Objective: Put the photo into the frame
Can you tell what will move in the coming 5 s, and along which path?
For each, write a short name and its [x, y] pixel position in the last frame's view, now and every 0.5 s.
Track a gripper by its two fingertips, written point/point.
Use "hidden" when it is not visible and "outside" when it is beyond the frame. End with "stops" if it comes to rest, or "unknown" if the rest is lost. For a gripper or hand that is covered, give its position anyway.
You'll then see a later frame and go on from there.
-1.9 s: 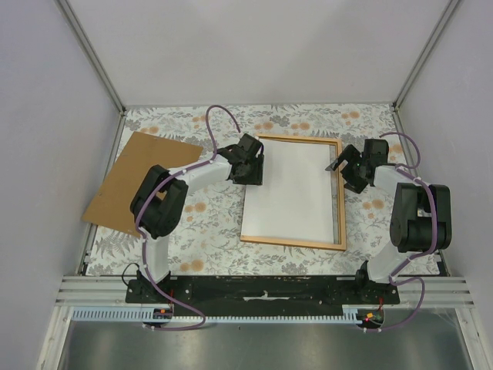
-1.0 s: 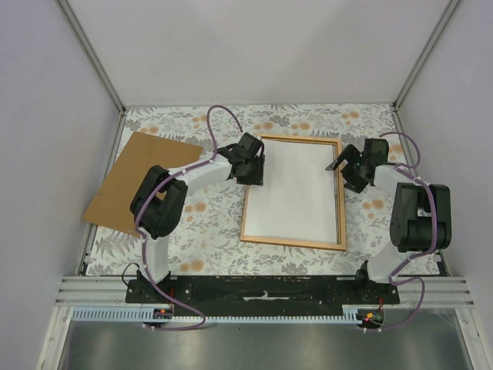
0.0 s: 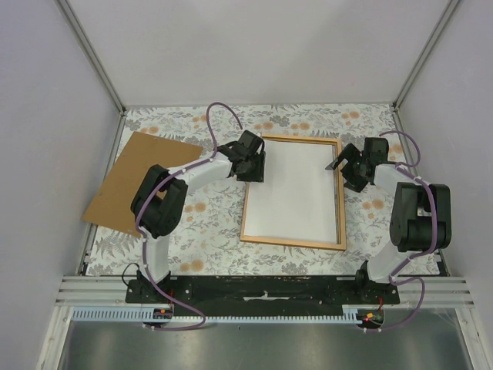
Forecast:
robot's left gripper: [251, 180]/[262, 181] [249, 180]/[260, 180] [251, 181]/[262, 182] [251, 182]/[263, 182] [250, 181]/[262, 182] [249, 181]/[262, 181] [253, 181]/[266, 182] [259, 184]/[273, 185] [259, 171]/[273, 171] [261, 164]/[275, 164] [265, 163]/[279, 163]

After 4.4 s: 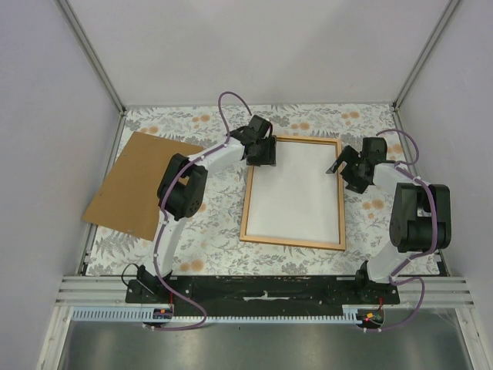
white photo sheet: [296, 190] [296, 190] [296, 190] [298, 190] [303, 189] [308, 188] [318, 186] [326, 185] stops
wooden picture frame: [295, 190] [295, 190] [295, 190] [297, 189] [303, 189] [308, 188] [318, 186] [326, 185] stops
robot's left gripper: [261, 165]/[275, 165] [264, 164]/[278, 163] [264, 162]/[278, 161] [228, 168]/[238, 167] [236, 193]/[240, 192] [254, 195]/[258, 195] [269, 180]/[274, 180] [187, 178]/[195, 175] [164, 210]/[171, 207] [166, 207]/[172, 205] [169, 207]/[173, 205]
robot's right gripper: [328, 172]/[346, 186] [328, 172]/[346, 185] [330, 171]/[349, 184] [333, 175]/[353, 188] [336, 172]/[356, 185] [337, 169]/[357, 182] [338, 167]/[358, 180] [308, 162]/[329, 171] [294, 167]/[315, 174] stops

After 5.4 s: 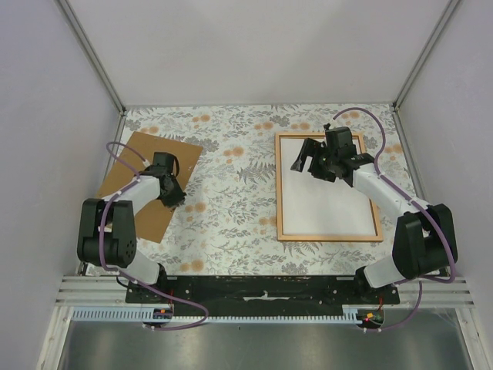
brown backing board: [145, 183] [145, 183] [145, 183] [145, 183] [145, 183] [144, 183] [144, 183] [143, 183] [147, 183] [168, 181] [186, 182]
robot's left gripper: [179, 205]/[182, 203] [178, 204]/[182, 201] [169, 205]/[172, 200] [173, 215]/[174, 209] [172, 213]/[173, 206] [171, 213]/[171, 206] [170, 212]/[169, 205] [170, 210]/[170, 210] [172, 210]/[172, 210] [200, 205]/[200, 205] [220, 206]/[220, 206]
robot's right gripper: [292, 168]/[313, 175] [292, 169]/[313, 175] [292, 169]/[313, 176] [292, 170]/[313, 176] [292, 171]/[313, 176] [292, 172]/[313, 177] [291, 173]/[312, 177] [291, 173]/[312, 178] [291, 173]/[312, 178] [289, 174]/[310, 179] [261, 180]/[279, 186]

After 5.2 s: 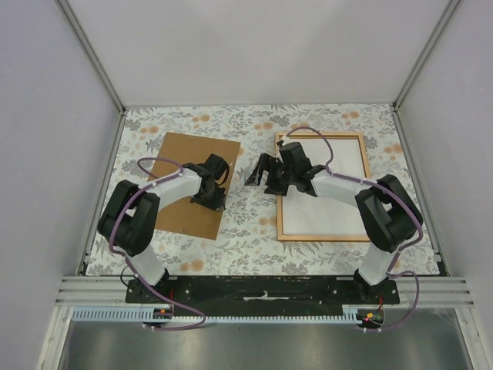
brown backing board: [190, 183] [192, 184] [194, 183] [195, 182] [195, 179] [226, 163] [250, 153] [266, 148] [267, 146] [267, 142] [267, 139]
robot's left gripper: [222, 208]/[222, 208] [225, 208]/[225, 208] [226, 205]/[226, 205] [229, 203]/[229, 203] [225, 198]/[235, 186] [179, 145]/[190, 135] [202, 131]/[209, 124] [210, 124]/[213, 120] [217, 131]/[216, 126] [226, 139]/[224, 136] [229, 142]/[229, 142]
robot's right gripper: [247, 183]/[265, 191] [235, 182]/[252, 191] [228, 179]/[243, 188] [226, 179]/[229, 181] [223, 172]/[223, 172] [249, 155]/[249, 155] [299, 137]/[299, 137] [305, 141]/[305, 141] [312, 136]/[312, 136] [311, 132]/[311, 132] [311, 129]/[311, 129]

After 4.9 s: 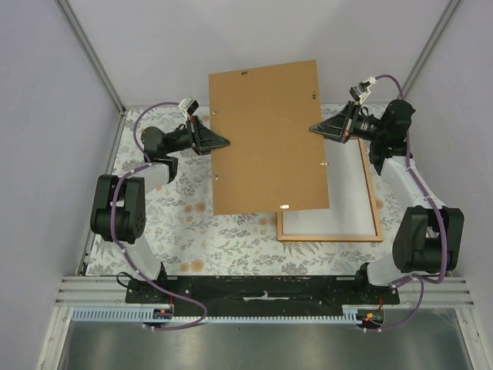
white photo sheet: [326, 185] [326, 185] [326, 185] [326, 185] [326, 185] [326, 185] [326, 185] [326, 185] [326, 185] [324, 185] [306, 185]
wooden picture frame: [326, 185] [326, 185] [326, 185] [326, 185] [326, 185] [326, 185] [326, 185] [326, 185] [326, 185] [324, 185] [306, 185]
brown backing board: [267, 140] [266, 137] [266, 135] [265, 132] [265, 133] [266, 136] [267, 144] [267, 153] [267, 162] [267, 163] [267, 167]
robot's left gripper: [230, 143]/[230, 142] [230, 140]/[230, 140] [230, 137]/[230, 137] [230, 135]/[230, 135] [230, 134]/[230, 134] [233, 135]/[233, 135] [239, 142]/[239, 142] [238, 151]/[238, 151] [238, 157]/[238, 157] stops
robot's right gripper: [311, 130]/[311, 130] [316, 119]/[323, 125] [304, 135]/[326, 137] [296, 143]/[322, 142] [297, 149]/[322, 149] [302, 151]/[329, 154] [369, 152]/[382, 159] [378, 172]/[378, 172] [379, 179]/[379, 179] [375, 185]/[375, 185] [357, 183]/[357, 183]

